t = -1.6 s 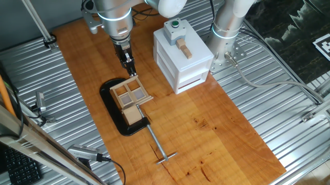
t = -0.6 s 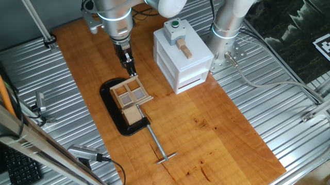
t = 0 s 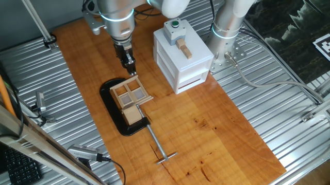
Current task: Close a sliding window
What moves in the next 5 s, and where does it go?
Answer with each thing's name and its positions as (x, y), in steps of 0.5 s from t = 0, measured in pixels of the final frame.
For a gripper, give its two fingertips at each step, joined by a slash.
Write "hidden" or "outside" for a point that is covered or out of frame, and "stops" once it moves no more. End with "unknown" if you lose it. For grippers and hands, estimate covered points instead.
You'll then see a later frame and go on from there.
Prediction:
gripper: (132, 75)/(122, 60) (130, 72)/(125, 65) (127, 68)/(127, 68) (127, 68)/(127, 68) (127, 69)/(127, 69) (128, 68)/(128, 68) (127, 70)/(127, 70) (130, 79)/(130, 79) (136, 81)/(136, 81) (137, 86)/(137, 86) (137, 90)/(137, 90)

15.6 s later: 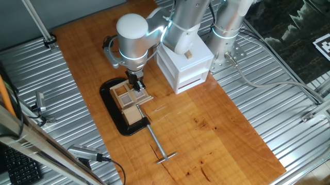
small wood-framed sliding window pane: (137, 91) (137, 91) (136, 90) (136, 89) (135, 89) (135, 88) (135, 87) stops
gripper: (135, 89)/(135, 89) (135, 88)/(135, 88) (135, 88)/(135, 88) (134, 87)/(134, 87) (134, 86)/(134, 86) (133, 85)/(133, 85) (133, 85)/(133, 85) (133, 84)/(133, 84) stops

